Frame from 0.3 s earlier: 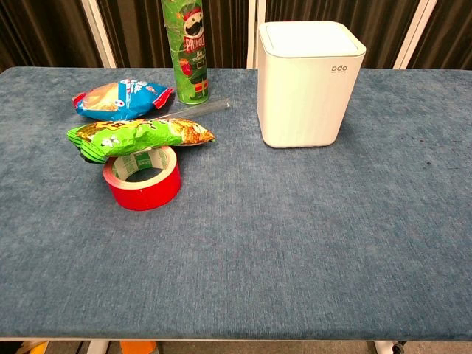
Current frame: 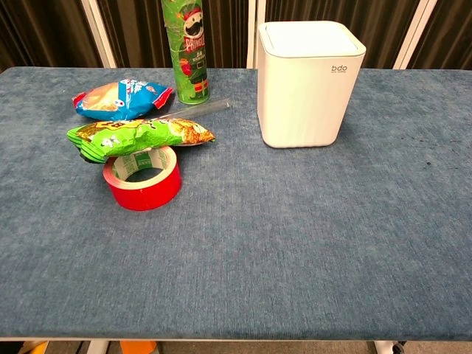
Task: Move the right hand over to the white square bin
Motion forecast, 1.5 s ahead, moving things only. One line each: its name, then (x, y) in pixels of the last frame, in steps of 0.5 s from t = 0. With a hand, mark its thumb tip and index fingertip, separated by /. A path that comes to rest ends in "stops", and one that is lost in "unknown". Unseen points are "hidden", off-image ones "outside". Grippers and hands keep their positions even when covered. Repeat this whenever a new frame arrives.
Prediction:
right robot hand: outside (417, 66)/(378, 10) (373, 72)/(339, 33) (370, 58)/(349, 19)

